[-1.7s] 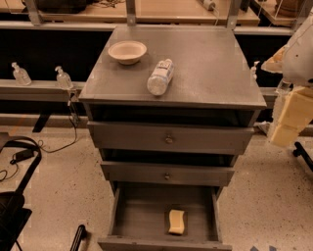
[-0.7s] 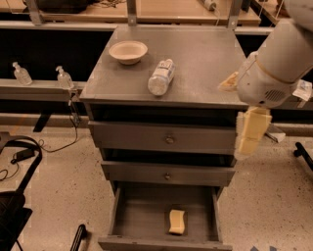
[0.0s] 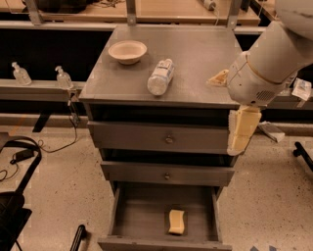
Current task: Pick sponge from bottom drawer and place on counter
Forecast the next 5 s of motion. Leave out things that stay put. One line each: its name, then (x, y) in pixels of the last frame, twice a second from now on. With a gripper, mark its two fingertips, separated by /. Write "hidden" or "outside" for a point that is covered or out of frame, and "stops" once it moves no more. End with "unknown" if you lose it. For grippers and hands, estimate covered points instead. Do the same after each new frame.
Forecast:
robot gripper: (207, 82)/(233, 154) (194, 89)/(226, 156) (185, 94)/(220, 156) (175, 101)/(213, 158) (162, 114)/(202, 165) (157, 126)/(200, 171) (154, 136)/(200, 175) (152, 151)/(199, 181) (153, 177)/(200, 194) (156, 185)/(202, 199) (159, 192)/(204, 205)

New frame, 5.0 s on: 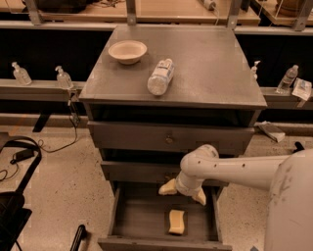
robot gripper: (159, 192)/(204, 205) (160, 209)/(203, 217) (160, 217)/(201, 223) (159, 221)/(200, 225) (159, 226)/(198, 231) (157, 222)/(193, 229) (160, 221)/(190, 227) (167, 222)/(188, 225) (169, 222)/(186, 225) (168, 221)/(183, 224) (164, 217)/(176, 224)

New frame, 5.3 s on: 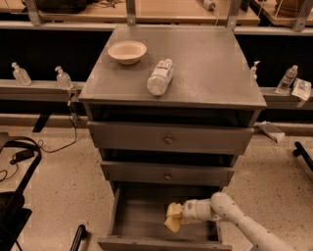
yellow sponge: (174, 218) (185, 214) (186, 214) (192, 198) (202, 182) (209, 168) (212, 155) (220, 130) (229, 104) (233, 77) (229, 47)
robot gripper: (167, 214)/(176, 222) (178, 211)/(181, 218) (179, 212)/(181, 218) (185, 196)/(188, 200) (195, 180)/(197, 184) (202, 166)/(203, 169) (205, 154)/(206, 157) (212, 128)/(214, 132) (220, 102)/(221, 107) (223, 75)/(226, 81) (219, 45)/(225, 54)

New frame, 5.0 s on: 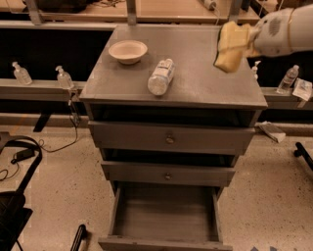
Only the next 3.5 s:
yellow sponge: (229, 47) (201, 71) (189, 72) (189, 72) (189, 74) (188, 77) stops
robot gripper: (219, 45)/(225, 54) (191, 69)/(198, 77) (179, 71)/(186, 78) (179, 69)/(186, 78) (181, 70)/(188, 78) (182, 72)/(192, 79) (190, 64)/(202, 72) (196, 54)/(209, 62)

